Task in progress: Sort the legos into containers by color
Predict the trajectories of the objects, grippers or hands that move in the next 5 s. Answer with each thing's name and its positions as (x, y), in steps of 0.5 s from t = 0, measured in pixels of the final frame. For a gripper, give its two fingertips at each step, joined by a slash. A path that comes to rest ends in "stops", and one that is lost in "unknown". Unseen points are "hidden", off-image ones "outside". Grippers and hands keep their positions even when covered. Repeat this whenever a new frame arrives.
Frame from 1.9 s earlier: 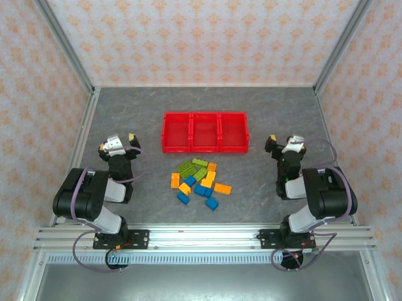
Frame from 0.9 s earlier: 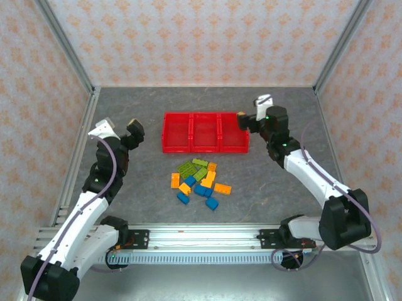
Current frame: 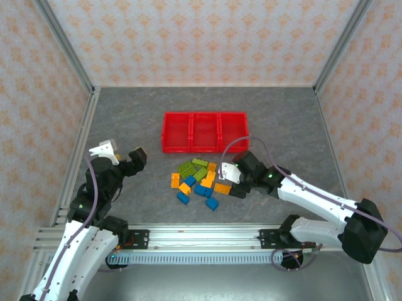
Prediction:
long orange brick: (222, 189) (222, 189) (222, 189) (222, 189) (222, 189) (222, 188) (223, 178) (226, 155) (230, 127) hidden (237, 139)
robot's right gripper: (232, 187)/(238, 166) (225, 192)/(229, 170) (222, 196)/(225, 175) (222, 197)/(224, 179) (220, 194)/(221, 183) (220, 192)/(221, 184) (221, 188)/(221, 182) (219, 144)/(222, 139) (226, 130)/(230, 128) (224, 132)/(233, 127) (227, 126)/(241, 122)

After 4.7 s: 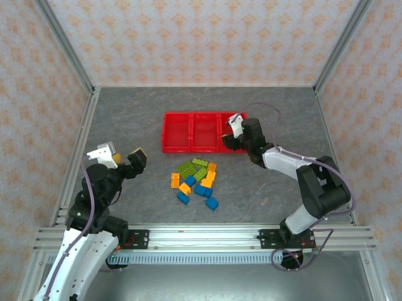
small orange brick: (212, 167) (212, 167) (212, 167) (213, 167) (214, 167) hidden hidden hidden hidden (230, 141) hidden
robot's right gripper: (225, 136)/(235, 130) (228, 121)/(245, 120) (216, 149)/(235, 157) (206, 163)/(224, 167) (218, 165)/(235, 166) (218, 165)/(232, 167) (223, 165)/(230, 166) (212, 139)/(218, 140) (230, 129)/(236, 129) (226, 133)/(238, 132) (224, 142)/(245, 144)

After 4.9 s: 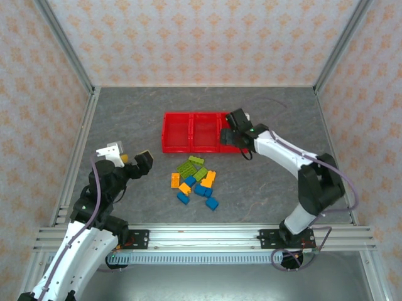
robot's left gripper: (127, 156)/(148, 152) (127, 156)/(148, 152) (123, 154)/(143, 152) (127, 153)/(146, 153) (138, 155)/(157, 157) (138, 155)/(156, 157) (137, 155)/(155, 156) (135, 154)/(153, 156) (131, 154)/(150, 154) (137, 155)/(156, 156) (140, 156)/(159, 157)
robot's right gripper: (225, 138)/(243, 139) (212, 164)/(234, 166) (206, 168)/(227, 171) (205, 171)/(221, 173) (206, 173)/(220, 174) (214, 173)/(224, 174) (215, 171)/(225, 172) (218, 174)/(225, 174) (214, 160)/(221, 160) (227, 118)/(234, 119) (226, 126)/(237, 125)

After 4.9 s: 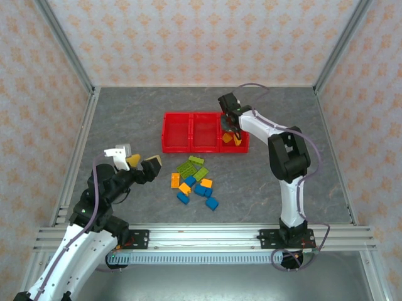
long orange brick: (237, 139) (236, 130) hidden hidden (236, 130) (236, 130) (236, 130) (236, 130) hidden hidden hidden
green brick: (197, 161) (197, 161) (197, 161) (197, 161) (197, 161) (196, 160) (196, 160) (193, 153) (188, 137) hidden hidden
robot's right gripper: (228, 125)/(235, 125) (217, 113)/(236, 114) (213, 124)/(233, 125) (210, 147)/(224, 146) (199, 161)/(214, 156) (198, 164)/(209, 156) (197, 163)/(204, 156) (199, 160)/(202, 157) (195, 147)/(197, 145) (200, 113)/(204, 112) (199, 124)/(206, 123)

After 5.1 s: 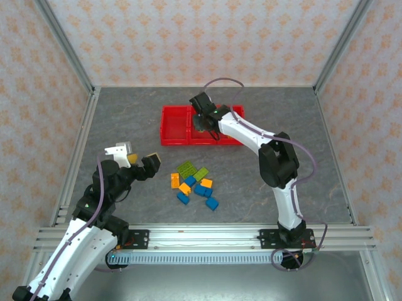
green brick: (200, 174) (200, 174) (200, 174) (200, 174) (200, 174) (202, 172) (208, 164) (208, 165) (210, 166) (213, 167) (215, 167)
robot's left gripper: (137, 155)/(156, 154) (136, 155)/(156, 154) (136, 155)/(156, 154) (135, 155)/(155, 154) (132, 154)/(151, 154) (131, 154)/(150, 156) stops
robot's right gripper: (198, 123)/(206, 122) (198, 127)/(210, 126) (201, 141)/(217, 140) (204, 170)/(220, 175) (202, 167)/(210, 171) (204, 165)/(205, 165) (202, 144)/(213, 146) (200, 159)/(216, 164) (196, 157)/(212, 163) (198, 157)/(219, 164) (206, 158)/(226, 164)

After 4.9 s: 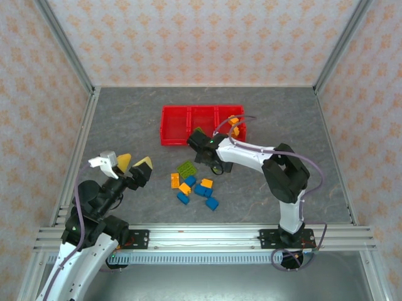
green brick: (215, 167) hidden hidden (215, 167) (215, 162) hidden (205, 126) (204, 124) stops
robot's right gripper: (205, 159)/(226, 165) (207, 162)/(226, 168) (209, 162)/(224, 166) (211, 159)/(221, 161) (214, 154)/(220, 155) (199, 121)/(205, 121) (202, 114)/(216, 113) (202, 117)/(223, 117) (201, 158)/(222, 160) (201, 181)/(220, 183) (199, 181)/(216, 183)

